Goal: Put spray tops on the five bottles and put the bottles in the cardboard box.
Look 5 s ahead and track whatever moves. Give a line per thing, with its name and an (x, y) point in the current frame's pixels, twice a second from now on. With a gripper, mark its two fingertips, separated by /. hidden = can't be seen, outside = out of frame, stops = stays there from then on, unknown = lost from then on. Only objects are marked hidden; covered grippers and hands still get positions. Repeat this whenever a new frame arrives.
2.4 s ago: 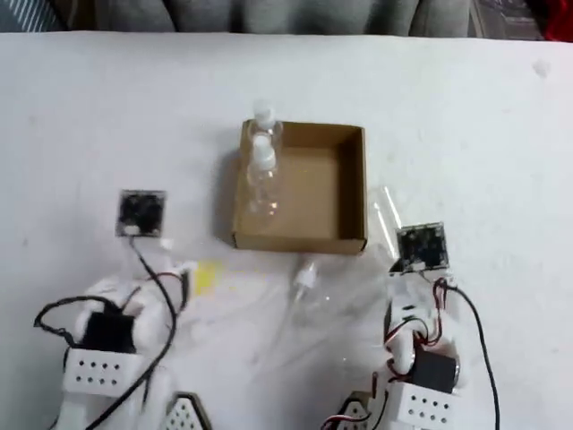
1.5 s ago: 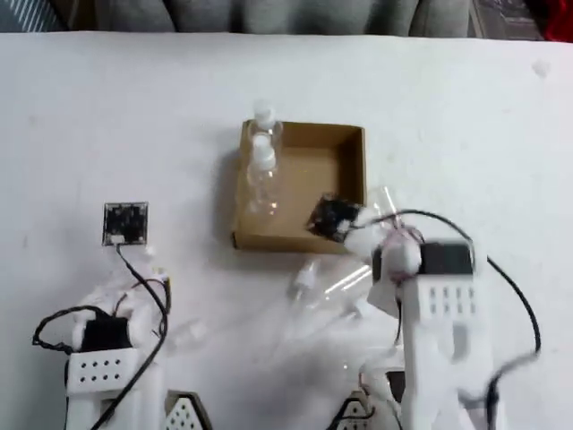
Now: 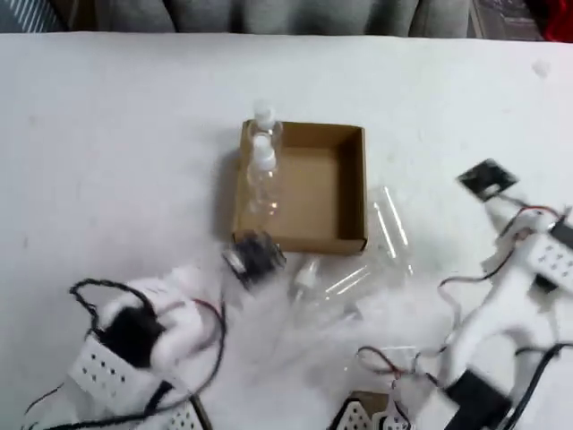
clear plastic bottle: (387, 365) (387, 365) (387, 365) (387, 365) (387, 365) (387, 365) (387, 365) (387, 365) (387, 365) (388, 364) (392, 354)
left gripper: (245, 296)/(256, 309) (326, 331)/(324, 350) (366, 330)/(358, 386) (381, 334)/(371, 392) (386, 337)/(377, 386) (387, 337)/(385, 377) (382, 330)/(380, 381) (377, 332)/(371, 390) (380, 337)/(370, 392) (384, 343)/(377, 387) (385, 337)/(382, 376)
right gripper: (493, 245)/(501, 250) (532, 251)/(540, 255) (541, 254)/(549, 259) (552, 258)/(560, 262) (554, 262)/(562, 266) (554, 262)/(562, 266) (554, 263)/(562, 268) outside outside outside outside

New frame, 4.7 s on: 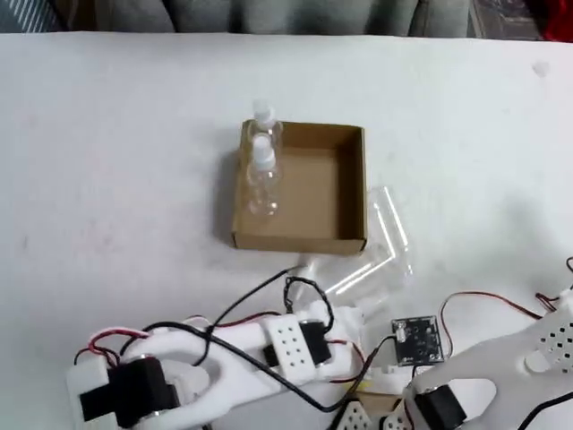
clear plastic bottle: (389, 363) (395, 347) (367, 316) (203, 221) (143, 228) (141, 235) (139, 236) (138, 235) (135, 229) (162, 242) (160, 244)
left gripper: (386, 345)/(381, 383) (384, 331)/(383, 370) (349, 306)/(357, 343) (177, 236)/(223, 258) (123, 245)/(166, 245) (123, 248)/(166, 246) (122, 248)/(164, 244) (121, 247)/(163, 243) (117, 243)/(161, 236) (119, 248)/(184, 245) (100, 232)/(167, 234)
right gripper: outside outside outside outside outside (551, 286)/(559, 290) (506, 287)/(515, 292) (460, 291)/(469, 295) (423, 300)/(432, 303) (416, 298)/(426, 301) (416, 298)/(426, 301)

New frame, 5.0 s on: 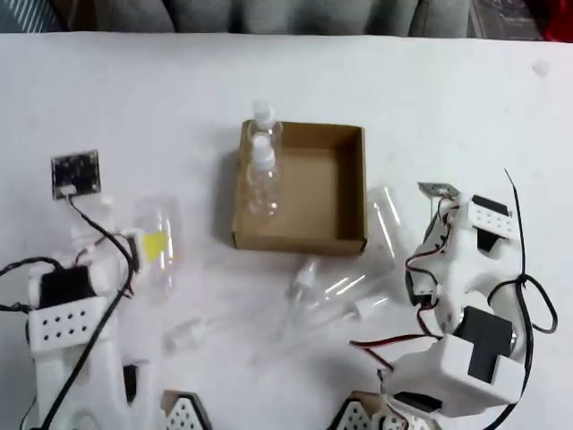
clear plastic bottle: (160, 244) (160, 244) (142, 246) (100, 253) (58, 259) (36, 269) (45, 284) (53, 292) (61, 297) (66, 289) (68, 273)
left gripper: (100, 232)/(167, 234) (135, 219)/(182, 220) (136, 215)/(172, 214) (87, 226)/(123, 221) (38, 236)/(73, 227) (12, 250)/(52, 239) (19, 271)/(73, 260) (27, 286)/(84, 273) (35, 296)/(87, 279) (38, 294)/(87, 268) (39, 284)/(85, 247)
right gripper: (416, 298)/(426, 301) (412, 300)/(422, 303) (410, 301)/(420, 304) (410, 302)/(419, 305) (409, 302)/(419, 305) (408, 303)/(418, 306) (405, 304)/(415, 307) stops

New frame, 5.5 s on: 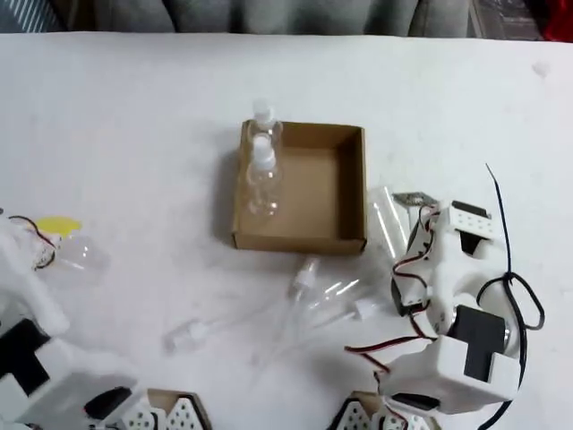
clear plastic bottle: (70, 257) (70, 257) (70, 257) (71, 255) (71, 253) (76, 249) (91, 242) (111, 244) (131, 254) (144, 258) (151, 261)
left gripper: (40, 274)/(82, 225) (43, 256)/(93, 256) (82, 237)/(68, 275) (82, 234)/(63, 270) (82, 231)/(57, 265) (84, 229)/(63, 259) (87, 233)/(103, 257) (98, 236)/(138, 253) (115, 238)/(163, 248) (126, 238)/(182, 248) (133, 238)/(194, 248)

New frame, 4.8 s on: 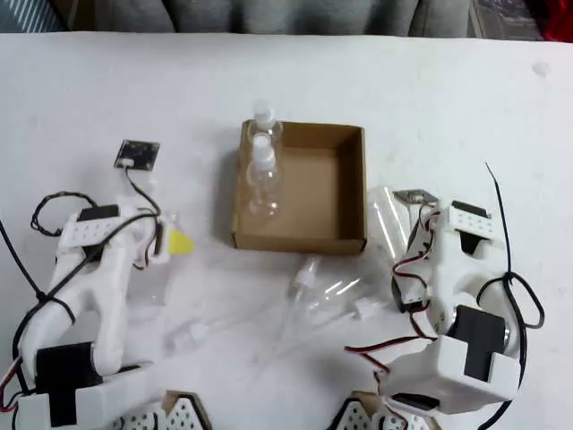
clear plastic bottle: (151, 261) (151, 261) (151, 261) (151, 261) (151, 260) (142, 255) (128, 254) (102, 254) (90, 258) (80, 259) (71, 256)
left gripper: (133, 238)/(194, 248) (133, 238)/(194, 248) (133, 237)/(194, 243) (134, 233)/(194, 243) (136, 233)/(186, 244) (128, 230)/(172, 239) (109, 233)/(151, 235) (80, 240)/(122, 231) (65, 243)/(106, 229) (53, 246)/(91, 226) (41, 248)/(76, 224)
right gripper: (403, 305)/(413, 308) (403, 305)/(413, 308) (403, 305)/(413, 308) (403, 305)/(413, 308) (403, 305)/(413, 308) (404, 302)/(413, 305) (407, 259)/(417, 259) (290, 285)/(296, 276) (221, 313)/(224, 294) (189, 332)/(190, 306) (187, 342)/(186, 316)

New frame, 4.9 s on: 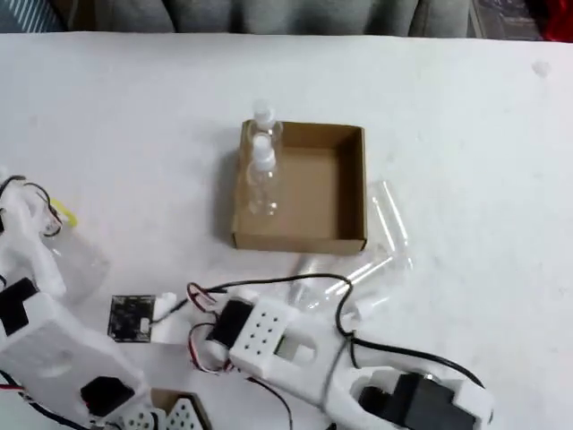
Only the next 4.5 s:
clear plastic bottle: (72, 256) (70, 254) (77, 242) (85, 230) (139, 222) (226, 215) (236, 225) (240, 216) stops
white spray top with tube: hidden hidden hidden hidden hidden (394, 186) (369, 149) (296, 97) (274, 85) (252, 73)
left gripper: (41, 248)/(76, 224) (39, 247)/(74, 223) (44, 226)/(80, 204) (49, 205)/(85, 185) (111, 190)/(152, 181) (210, 177)/(259, 187) (222, 187)/(272, 204) (225, 177)/(273, 200) stops
right gripper: (186, 342)/(185, 314) (191, 341)/(187, 327) (226, 302)/(229, 289) (262, 262)/(270, 251) (315, 223)/(329, 215) (380, 185)/(400, 181) (356, 135)/(381, 138) (282, 69)/(310, 73) (261, 63)/(291, 62) (240, 57)/(272, 52)

